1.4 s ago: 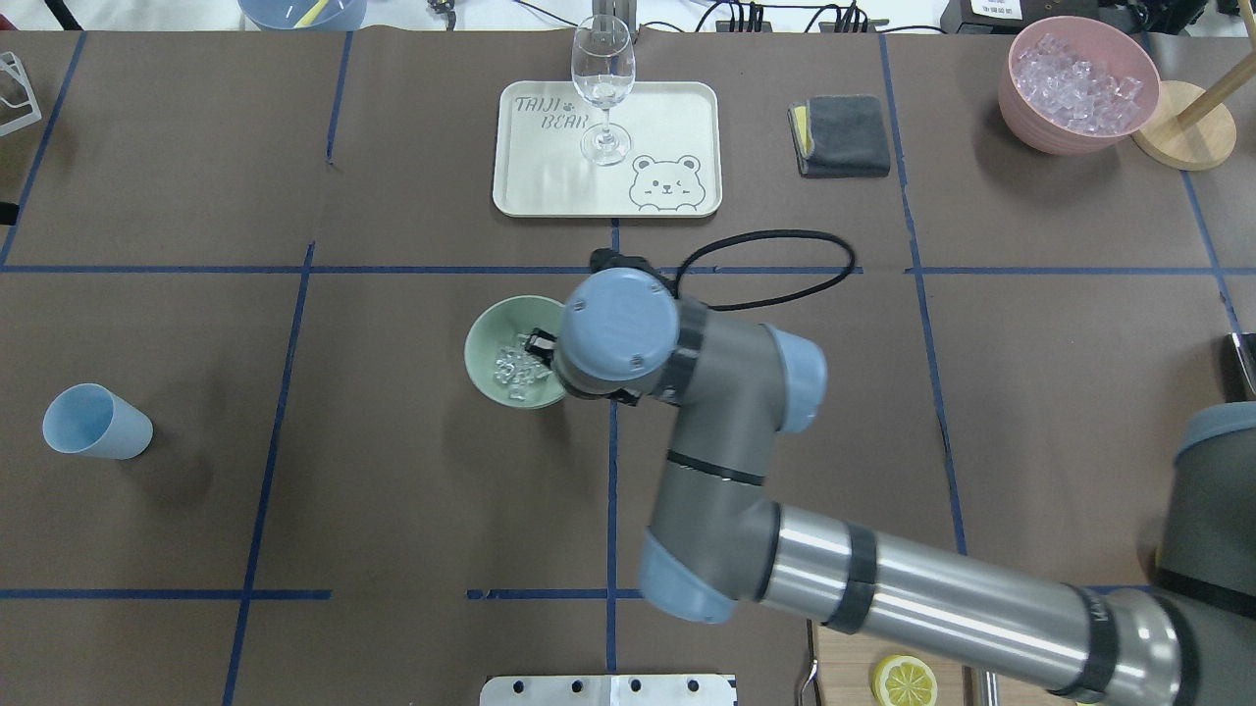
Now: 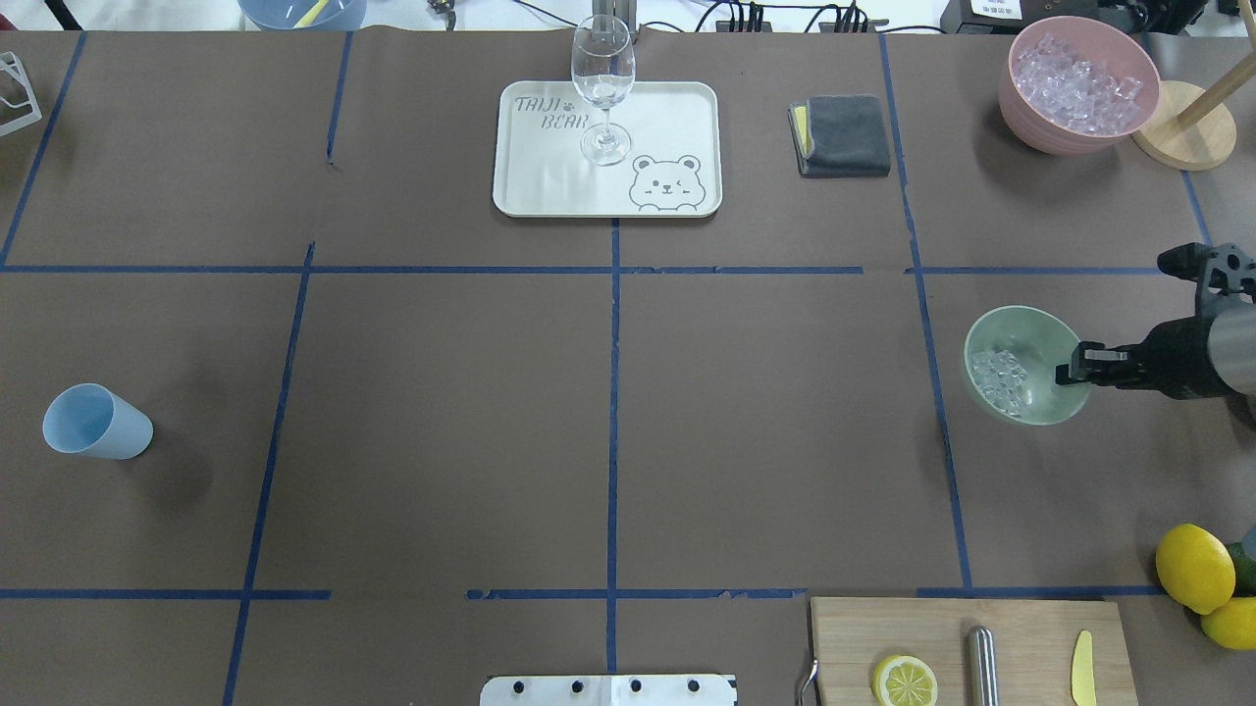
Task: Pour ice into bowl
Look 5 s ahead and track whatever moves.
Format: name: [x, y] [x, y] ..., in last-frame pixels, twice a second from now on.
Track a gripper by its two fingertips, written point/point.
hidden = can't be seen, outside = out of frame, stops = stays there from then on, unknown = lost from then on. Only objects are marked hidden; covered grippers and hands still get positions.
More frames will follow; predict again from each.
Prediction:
green bowl with ice: [1026, 365] [1050, 377] [1038, 373] stops
robot's right gripper: [1070, 378]/[1074, 379] [1086, 385]/[1089, 386] [1063, 377]/[1068, 377] [1084, 341]/[1131, 357] [1200, 270]/outside outside outside outside outside outside outside

